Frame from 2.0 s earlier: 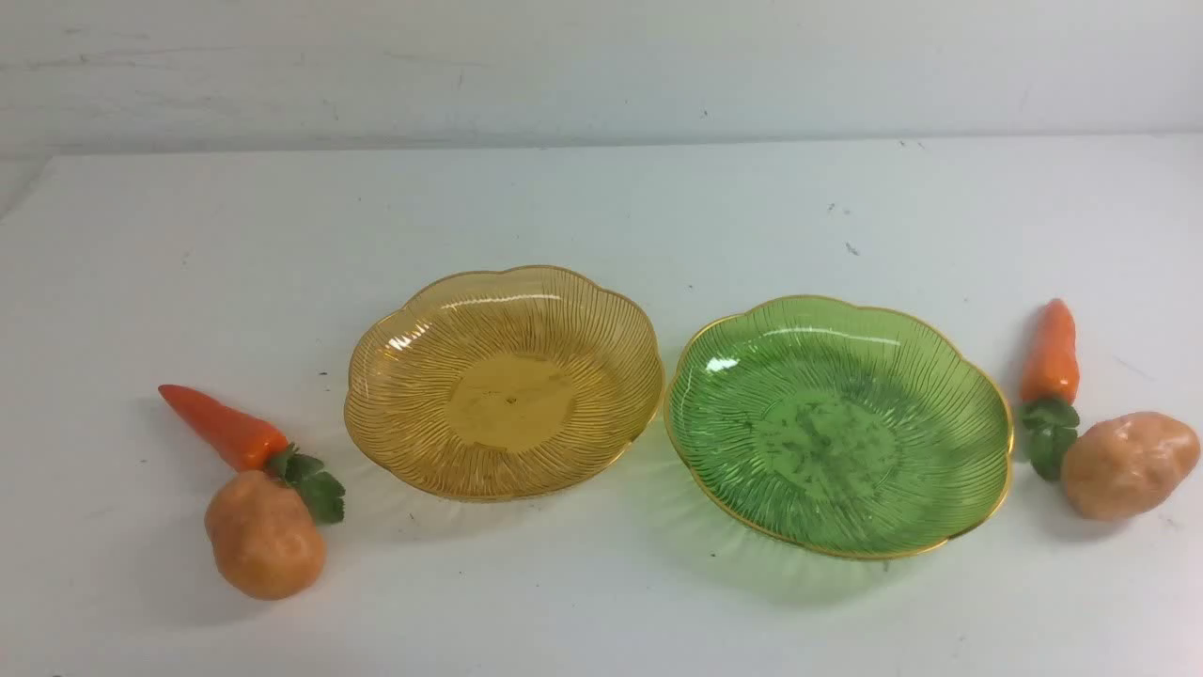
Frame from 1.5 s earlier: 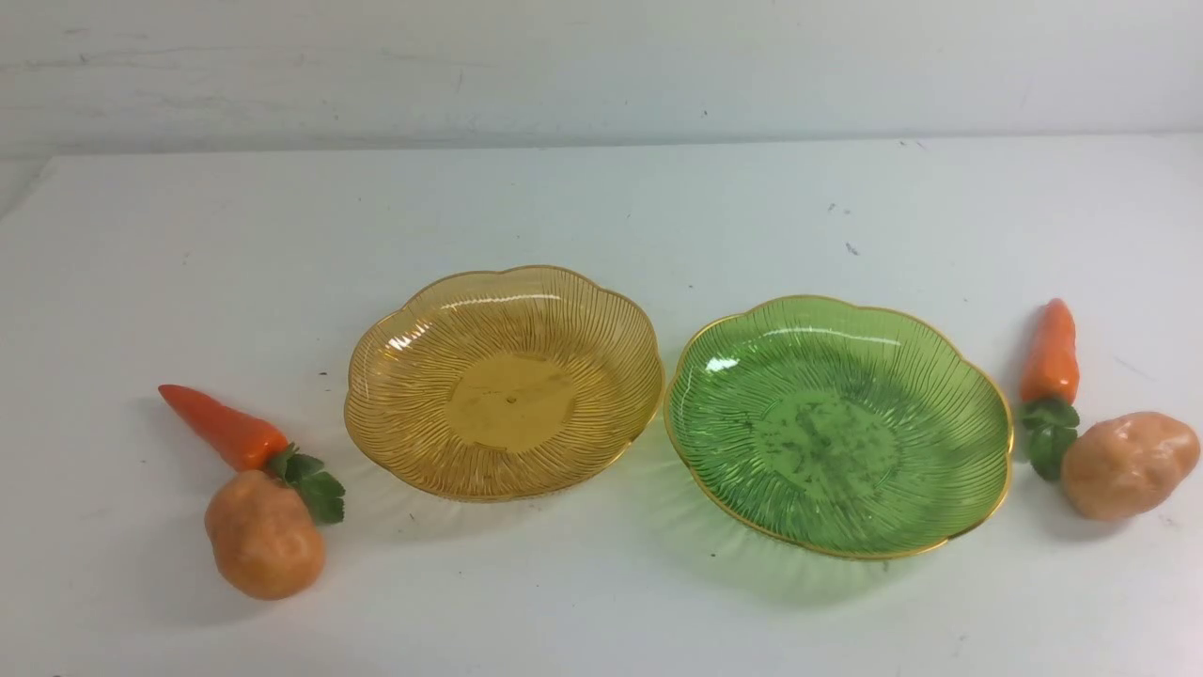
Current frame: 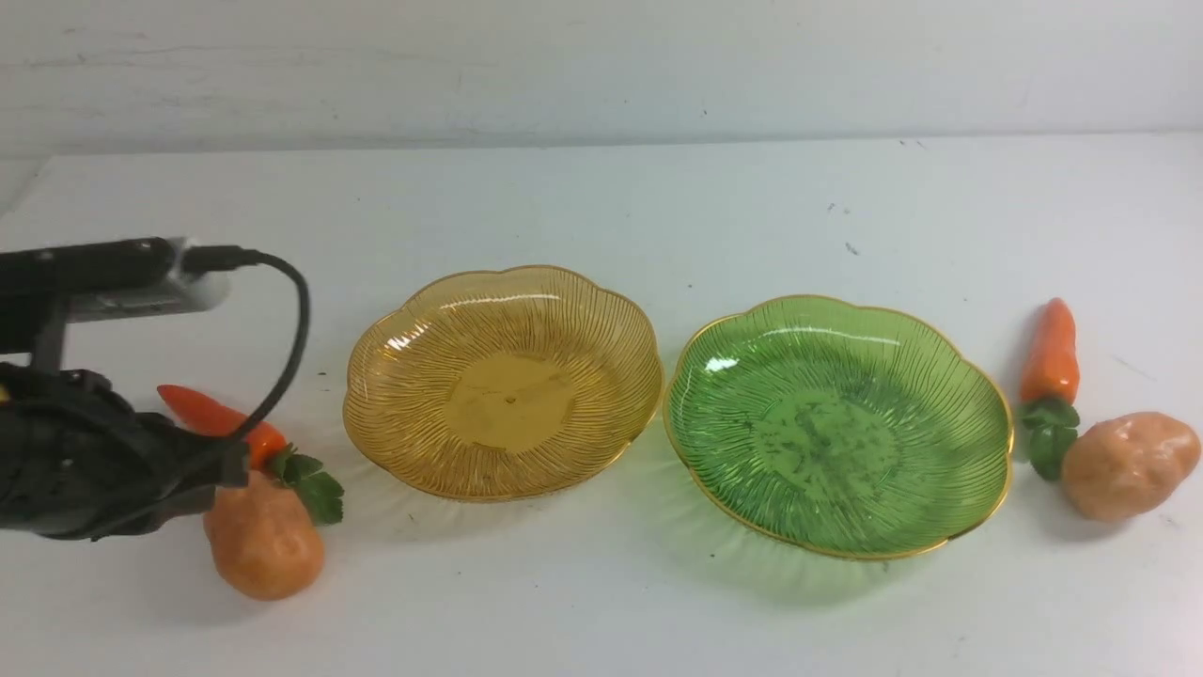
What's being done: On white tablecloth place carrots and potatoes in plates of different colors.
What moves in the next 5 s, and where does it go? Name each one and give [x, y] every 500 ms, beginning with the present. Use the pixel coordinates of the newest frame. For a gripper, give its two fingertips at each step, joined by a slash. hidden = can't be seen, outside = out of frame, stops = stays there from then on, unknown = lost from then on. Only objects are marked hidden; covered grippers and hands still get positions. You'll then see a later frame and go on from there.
smooth brown potato: [265, 534] [265, 535] [261, 548] [281, 552] [438, 371] [454, 354] [434, 379] [417, 397] [410, 405] stops
lumpy brown potato: [1130, 464] [1130, 464] [1130, 464] [1130, 464] [1130, 464] [1130, 464] [1130, 464] [1135, 464] [1093, 421] [780, 279] [560, 352]
robot's left gripper: [200, 471]/[200, 471] [250, 492]/[250, 492] [214, 483]/[302, 461] [218, 544]/[289, 531] [424, 251]/[487, 249] [434, 300]/[522, 311] [403, 297]/[407, 299] [343, 254]/[343, 254] [325, 274]/[325, 274] [192, 256]/[192, 256] [115, 244]/[115, 244]
robot's right gripper: outside outside [1169, 611]/[1169, 611] [1164, 605]/[1164, 605] [1163, 586]/[1163, 586] outside outside [1086, 442]/[1188, 487] [1085, 322]/[1170, 356] [640, 246]/[706, 253] [518, 341]/[585, 342]

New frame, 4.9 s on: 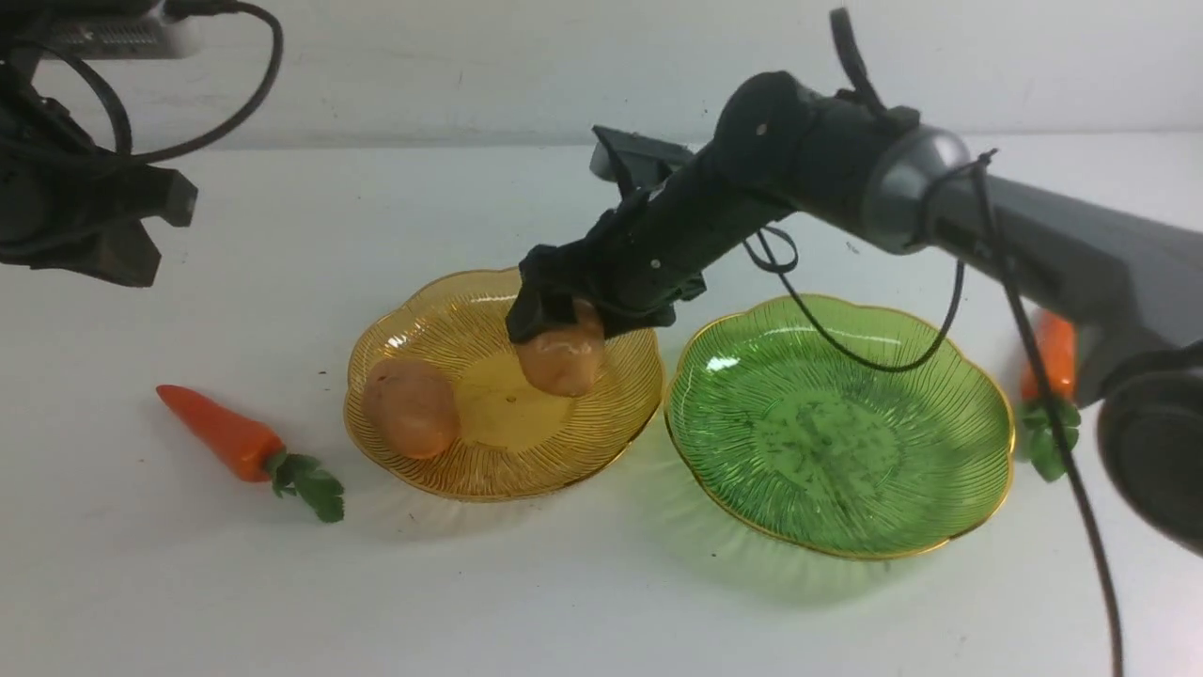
lumpy brown potato: [560, 348] [565, 364] [587, 361] [574, 371] [570, 375] [566, 379] stops
orange carrot with green leaves: [250, 449] [250, 449] [250, 449] [286, 443] [464, 411] [643, 379] [787, 377] [837, 431] stops
orange carrot with green leaves: [1049, 387] [1049, 387] [1049, 387] [1049, 387] [1049, 387] [1049, 387] [1049, 387] [1049, 387] [1052, 389] [1053, 324] [983, 345]
robot's left gripper: [129, 245]/[129, 245] [134, 288]/[134, 288] [184, 371]/[191, 368] [199, 424]/[284, 389] [314, 297]/[349, 295] [798, 287]/[836, 296] [739, 248]/[785, 253] [501, 176]/[501, 176] [272, 279]/[272, 279] [33, 483]/[33, 483] outside
robot's right gripper: [516, 325]/[579, 327] [529, 306]/[611, 301] [710, 153]/[756, 138] [1017, 236]/[1053, 220] outside outside [1198, 241]/outside [1028, 342]/[1100, 368] [1073, 251]/[1120, 265] [877, 333]/[959, 337] outside

